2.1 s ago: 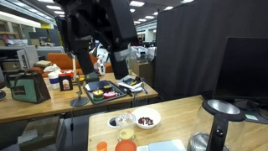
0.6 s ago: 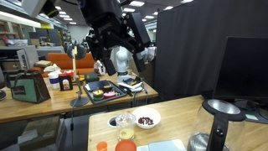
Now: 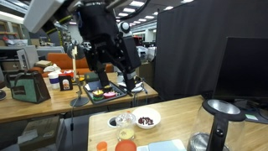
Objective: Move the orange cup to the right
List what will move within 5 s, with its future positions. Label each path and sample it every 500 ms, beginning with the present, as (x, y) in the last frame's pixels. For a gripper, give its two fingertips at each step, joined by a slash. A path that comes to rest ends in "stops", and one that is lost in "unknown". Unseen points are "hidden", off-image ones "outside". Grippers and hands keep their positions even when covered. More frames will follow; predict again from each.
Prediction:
black robot gripper: (106, 86)/(131, 89) (90, 108)/(107, 123) (83, 110)/(98, 126) (86, 119)/(99, 137) (90, 127)/(101, 145) (94, 136)/(104, 149) (97, 142)/(106, 149) (97, 142)/(106, 149) (99, 143)/(108, 149) (103, 145)/(110, 149) (104, 148)/(108, 149)

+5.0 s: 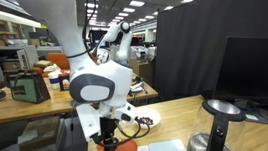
small orange cup: (102, 148) (102, 149) (104, 141) (111, 134) (123, 129) hidden hidden hidden hidden hidden hidden
black robot gripper: (104, 148)/(108, 149) (105, 148)/(108, 149) (106, 140)/(109, 145) (112, 132)/(115, 139) (125, 128)/(127, 134) outside outside outside outside outside outside

